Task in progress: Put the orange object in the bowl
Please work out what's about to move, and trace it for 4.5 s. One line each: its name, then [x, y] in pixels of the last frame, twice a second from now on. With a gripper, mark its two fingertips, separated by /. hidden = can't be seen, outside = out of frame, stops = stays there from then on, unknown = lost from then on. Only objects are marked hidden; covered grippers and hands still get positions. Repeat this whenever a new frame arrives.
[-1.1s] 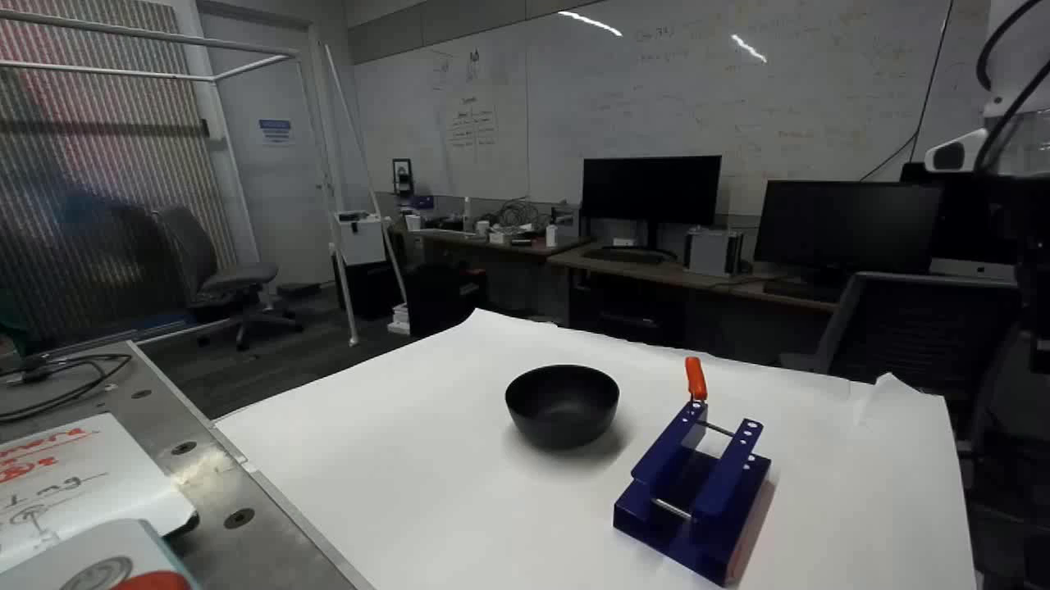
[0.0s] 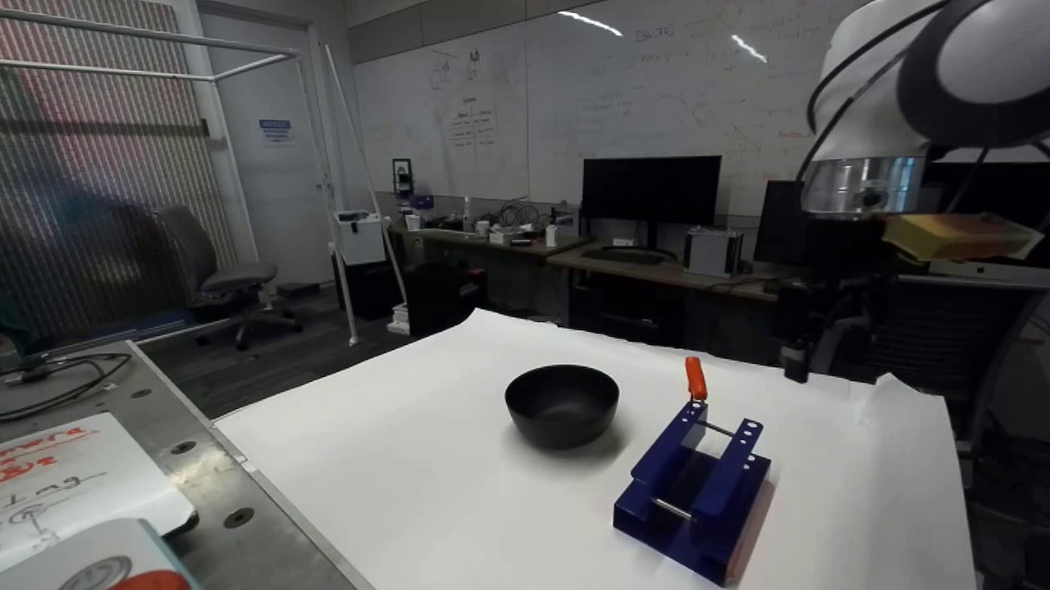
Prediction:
orange T-handle hex key: [696, 387] [697, 388] [698, 389] [710, 370] [732, 298] [698, 283] [644, 329] [591, 376] [627, 431] [619, 416]
gripper: [853, 367]/[800, 383] [742, 377]/[682, 374] [709, 397]/[671, 396] [708, 388]/[695, 388] [738, 303]/[733, 303] [684, 290]/[680, 289] [614, 352]/[610, 352] [574, 387]/[569, 388] [596, 394]/[569, 397] [617, 377]/[577, 384]

